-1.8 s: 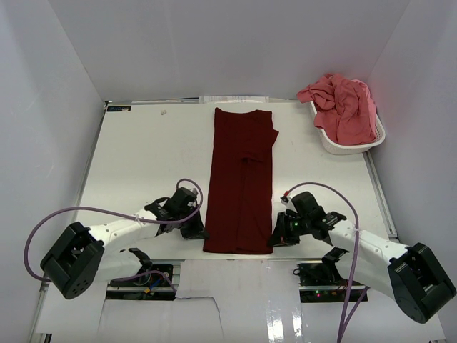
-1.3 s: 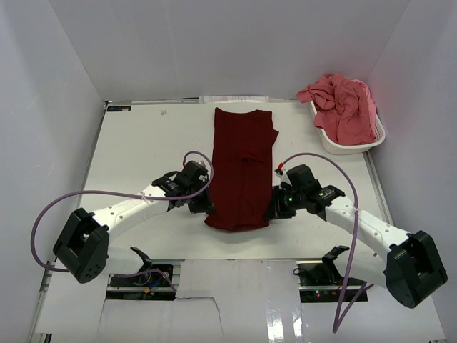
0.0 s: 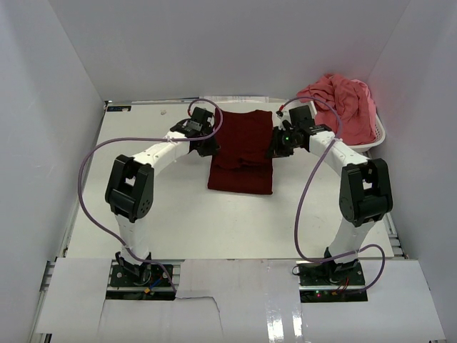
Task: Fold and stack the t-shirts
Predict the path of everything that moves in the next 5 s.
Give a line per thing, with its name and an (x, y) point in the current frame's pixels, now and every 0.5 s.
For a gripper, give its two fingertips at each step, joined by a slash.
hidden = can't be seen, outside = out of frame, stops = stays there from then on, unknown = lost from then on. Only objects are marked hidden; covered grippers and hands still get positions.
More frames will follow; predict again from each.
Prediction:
robot's left gripper: (216, 152)/(216, 152) (218, 145)/(218, 145) (213, 144)/(221, 141) (206, 136)/(225, 127) (210, 153)/(210, 153) (219, 164)/(219, 164) (228, 175)/(228, 175) (230, 174)/(230, 174) (219, 167)/(228, 164) (200, 171)/(217, 164) (203, 182)/(219, 176)
robot's right gripper: (266, 156)/(266, 156) (265, 152)/(265, 152) (265, 141)/(267, 141) (264, 138)/(270, 139) (241, 155)/(241, 155) (231, 163)/(231, 163) (229, 160)/(229, 160) (223, 129)/(224, 129) (238, 128)/(250, 129) (259, 178)/(273, 179) (265, 181)/(276, 183)

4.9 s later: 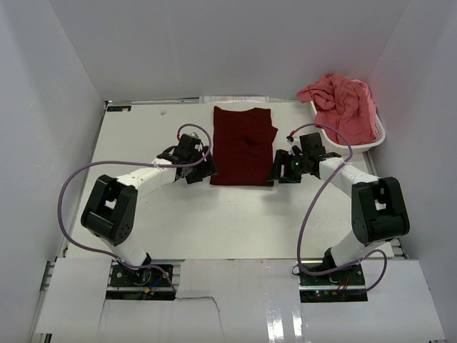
dark red t-shirt: (243, 147) (243, 147) (243, 147) (243, 153) (243, 170) (241, 175) (238, 166) (238, 154) (241, 141) (244, 131) (247, 127)
robot's left gripper: (203, 179)/(218, 173) (204, 183)/(219, 178) (208, 181)/(219, 177) (218, 180)/(218, 180) (215, 202)/(215, 202) (212, 213)/(212, 213) (208, 182)/(208, 182) (207, 146)/(207, 146) (213, 132)/(213, 132) (219, 112)/(219, 112) (207, 109)/(219, 99)
robot's right gripper: (266, 179)/(278, 181) (265, 182)/(271, 184) (269, 181)/(272, 182) (270, 182)/(270, 182) (273, 205)/(273, 205) (276, 215)/(276, 215) (270, 180)/(270, 180) (262, 156)/(262, 156) (262, 141)/(262, 141) (272, 122)/(272, 122) (275, 107)/(287, 111)

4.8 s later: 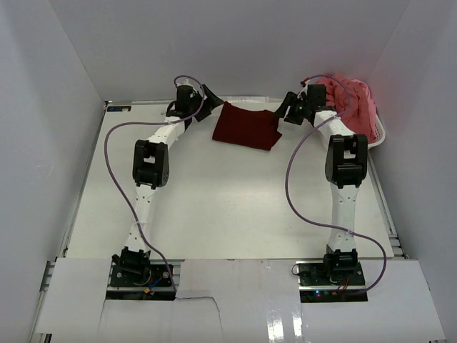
dark red t-shirt: (247, 127) (247, 127) (247, 128) (242, 148) (236, 196) (236, 208) stops
robot's left gripper: (211, 112)/(223, 101) (216, 97)/(230, 92) (230, 118)/(231, 117) (230, 140)/(230, 140) (208, 199)/(208, 199) (195, 202)/(204, 199) (198, 184)/(213, 184) (202, 184)/(216, 185) (201, 184)/(215, 185) (202, 192)/(213, 193) (207, 194)/(208, 194)
robot's right gripper: (273, 114)/(284, 119) (268, 109)/(279, 111) (268, 129)/(269, 130) (262, 150)/(262, 150) (259, 202)/(259, 202) (259, 211)/(266, 210) (264, 204)/(273, 202) (263, 205)/(271, 203) (263, 199)/(264, 199) stops

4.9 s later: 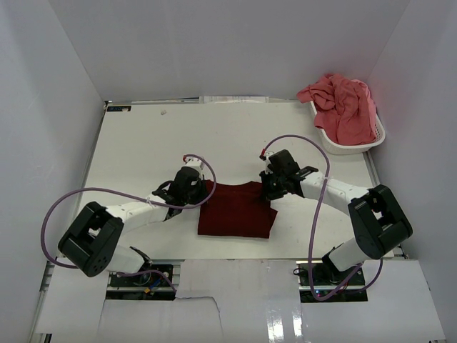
dark red t-shirt: (236, 210) (235, 209) (235, 208) (242, 184) (244, 165) (244, 158) (243, 155) (244, 155) (240, 151) (195, 129) (152, 125)
robot's left gripper: (207, 194)/(208, 194) (207, 184)/(208, 184) (205, 186)/(206, 186) (212, 155)/(213, 155) (223, 144)/(223, 144) (213, 124)/(233, 121) (217, 124)/(236, 124) (240, 151)/(240, 151) (243, 155)/(243, 155) (191, 132)/(191, 132) (146, 128)/(146, 128)
robot's right gripper: (262, 198)/(262, 198) (263, 193)/(263, 193) (264, 196)/(264, 196) (272, 163)/(272, 163) (274, 157)/(274, 157) (266, 139)/(280, 140) (276, 123)/(292, 123) (277, 134)/(292, 134) (277, 136)/(291, 137) (275, 138)/(290, 138) (273, 139)/(287, 140)

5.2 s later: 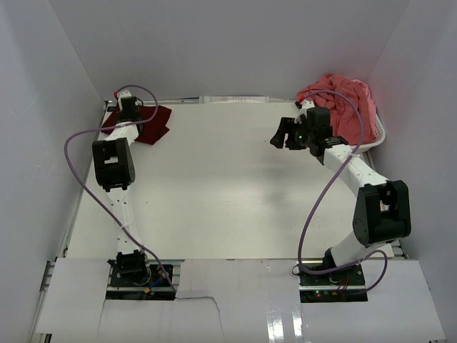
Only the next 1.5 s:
dark red t-shirt: (138, 124) (127, 119) stops
robot's left gripper: (133, 125)/(133, 125) (123, 118)/(128, 115) (137, 100)/(153, 90) (154, 97)/(174, 90)
robot's right gripper: (272, 141)/(285, 141) (268, 144)/(281, 145) (273, 129)/(289, 129) (281, 118)/(301, 118)

